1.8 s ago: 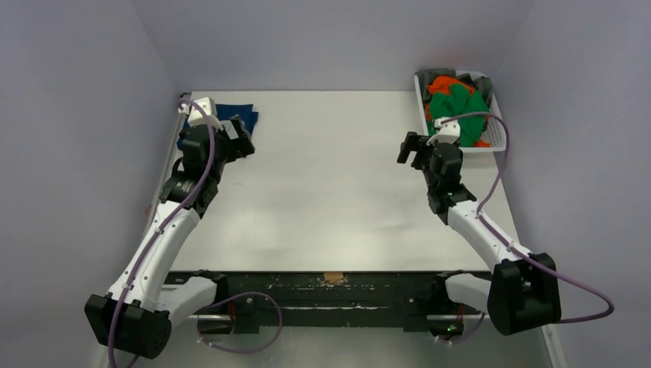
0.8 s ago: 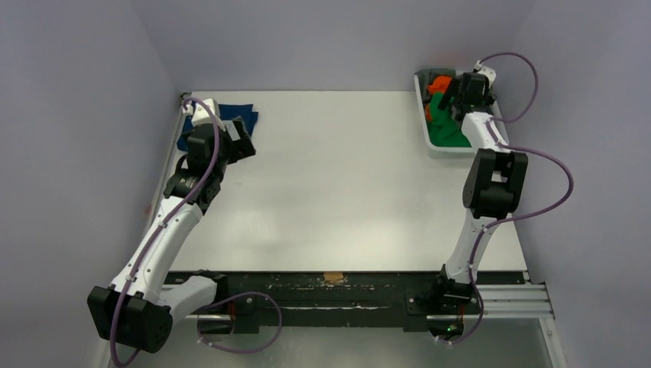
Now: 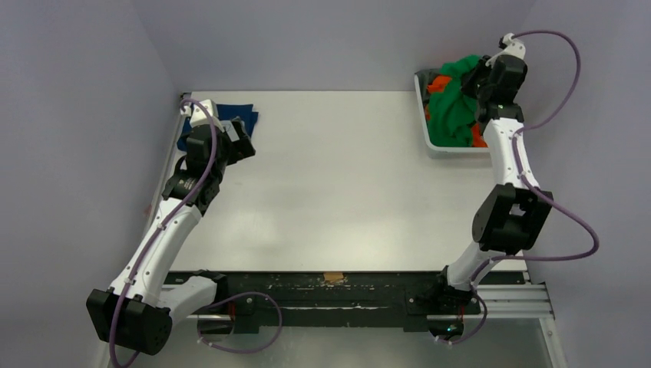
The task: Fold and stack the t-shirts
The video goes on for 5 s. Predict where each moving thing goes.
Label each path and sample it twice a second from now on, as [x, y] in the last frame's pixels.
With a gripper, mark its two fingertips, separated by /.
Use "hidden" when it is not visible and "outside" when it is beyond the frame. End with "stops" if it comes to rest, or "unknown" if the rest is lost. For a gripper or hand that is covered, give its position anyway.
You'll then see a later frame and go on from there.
green t-shirt: [455, 105] [364, 96] [325, 133] [338, 162] [341, 166] [341, 166] [341, 166] [338, 163] [334, 122] [336, 103] [326, 135]
robot's left gripper: [216, 148]/[246, 138] [216, 151]/[247, 141] [209, 163]/[239, 151] [239, 171]/[267, 162] [275, 167]/[296, 159] [289, 169]/[295, 166] [294, 163]/[294, 163] [289, 152]/[289, 152] [258, 106]/[258, 106] [197, 73]/[197, 73] [140, 70]/[140, 70]
robot's right gripper: [463, 76]/[463, 76] [388, 32]/[388, 32] [354, 82]/[354, 82] [398, 127]/[416, 132] [362, 131]/[379, 129] [350, 136]/[365, 133] [337, 141]/[350, 135] [356, 135]/[356, 135] [416, 77]/[416, 77] [442, 47]/[442, 47] [472, 35]/[472, 35]

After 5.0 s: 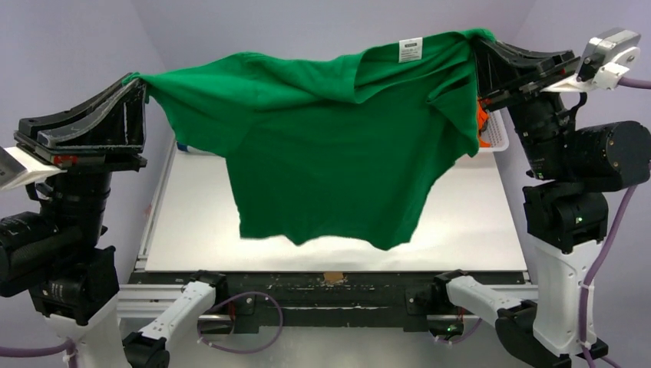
green t-shirt: [325, 138] [325, 158] [340, 203] [341, 203] [341, 203] [342, 203] [339, 204] [337, 203] [334, 197] stops
robot's left gripper: [139, 66]/[139, 66] [211, 40]/[211, 40] [243, 135]/[269, 127] [279, 168]/[303, 159] [290, 193]/[314, 185] [282, 195]/[306, 187] [275, 198]/[300, 189] [279, 221]/[305, 213] [289, 166]/[312, 155] [311, 149]/[331, 139] [280, 163]/[305, 154]
robot's right gripper: [472, 33]/[472, 33] [406, 49]/[406, 49] [367, 131]/[383, 132] [360, 128]/[376, 127] [352, 156]/[365, 155] [392, 138]/[407, 141] [373, 135]/[388, 135] [343, 141]/[357, 139] [365, 162]/[378, 162] [343, 207]/[355, 201] [340, 158]/[353, 155]

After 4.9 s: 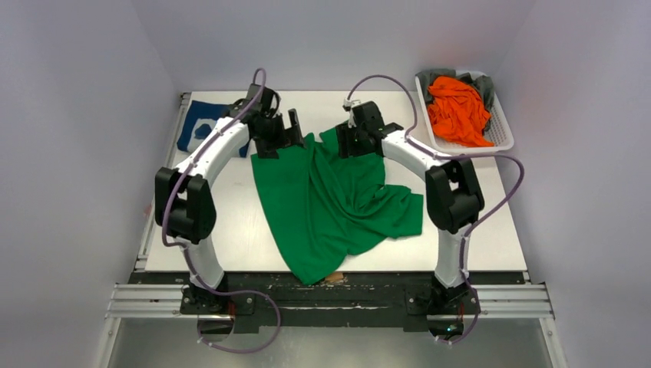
green t-shirt: [330, 198] [331, 196] [342, 187] [347, 178] [348, 175] [348, 176] [342, 183] [337, 189] [337, 188] [341, 180] [343, 176]
robot's left gripper: [280, 157]/[305, 148] [283, 181]/[306, 170] [291, 155]/[310, 140] [289, 133]/[301, 114] [275, 118]/[289, 101] [289, 177]/[309, 164] [270, 199]/[292, 185] [261, 187]/[284, 173] [278, 178]/[299, 164] [279, 169]/[301, 155] [272, 165]/[293, 151]
robot's right gripper: [340, 154]/[353, 151] [348, 159]/[362, 158] [385, 145]/[398, 149] [387, 127]/[399, 131] [383, 121]/[396, 124] [362, 178]/[376, 178] [345, 214]/[358, 211] [365, 169]/[379, 170] [372, 159]/[387, 161] [372, 131]/[385, 132] [376, 125]/[390, 126]

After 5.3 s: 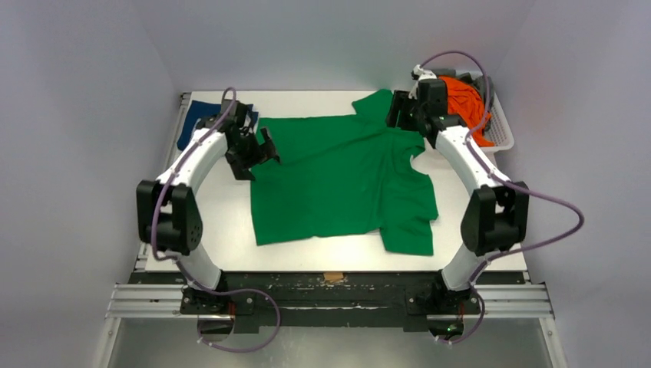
green t-shirt: [343, 176] [343, 176] [343, 176] [343, 176] [343, 176] [343, 176] [342, 177] [342, 177] [341, 178] [339, 188] [338, 189]
robot's left gripper: [257, 179]/[281, 165] [255, 242]/[270, 234] [254, 247]/[262, 242] [257, 238]/[263, 234] [267, 229]/[267, 229] [257, 229]/[257, 229] [251, 236]/[251, 236] [257, 235]/[257, 235] [256, 234]/[256, 234] [245, 250]/[245, 250] [247, 247]/[247, 247]
robot's right gripper: [387, 119]/[404, 120] [396, 147]/[413, 153] [396, 144]/[413, 150] [396, 145]/[412, 150] [397, 142]/[414, 148] [404, 168]/[420, 174] [414, 228]/[427, 235] [416, 245]/[425, 251] [416, 251]/[416, 251] [413, 269]/[413, 269] [403, 243]/[403, 243]

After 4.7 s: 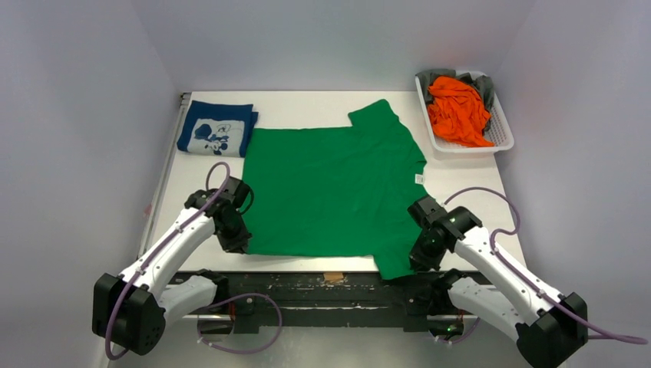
green t-shirt: [339, 191] [337, 188] [337, 178] [337, 174] [338, 173] [338, 173] [338, 173] [338, 173] [338, 173] [342, 181] [348, 203]
robot's left gripper: [244, 251]/[244, 251] [247, 239]/[247, 239] [248, 216]/[248, 216] [244, 205]/[244, 205] [232, 201]/[252, 186] [233, 205]/[257, 187] [233, 208]/[257, 190] [234, 207]/[257, 189] [256, 198]/[280, 184] [267, 207]/[290, 193] [268, 239]/[293, 226]
robot's right gripper: [412, 268]/[412, 268] [401, 224]/[401, 224] [402, 190]/[402, 190] [402, 174]/[402, 174] [391, 159]/[399, 164] [385, 181]/[397, 186] [371, 194]/[383, 198] [351, 156]/[361, 161] [368, 167]/[380, 172] [383, 192]/[395, 196] [396, 224]/[409, 229]

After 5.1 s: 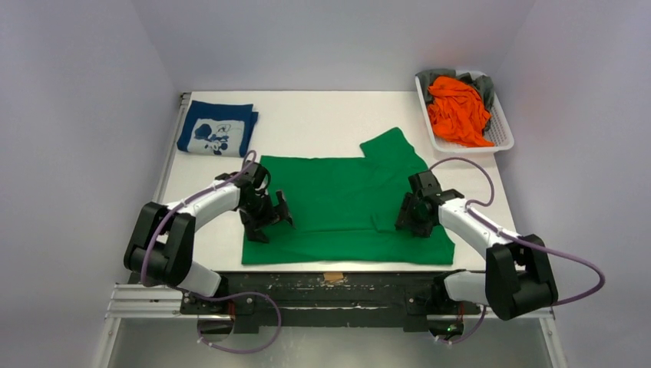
robot's left gripper: [268, 242]/[293, 229] [267, 242]/[292, 228] [261, 180]/[286, 166] [256, 165]/[277, 151] [262, 160]/[281, 146] [274, 166]/[279, 163] [276, 168]/[276, 168] [276, 172]/[276, 172] [270, 173]/[274, 171] [269, 181]/[276, 178] [276, 181]/[276, 181]
robot's right gripper: [399, 228]/[412, 233] [407, 230]/[421, 236] [398, 173]/[413, 179] [391, 164]/[406, 168] [390, 165]/[405, 169] [389, 166]/[403, 170] [389, 158]/[403, 162] [383, 134]/[397, 137] stops

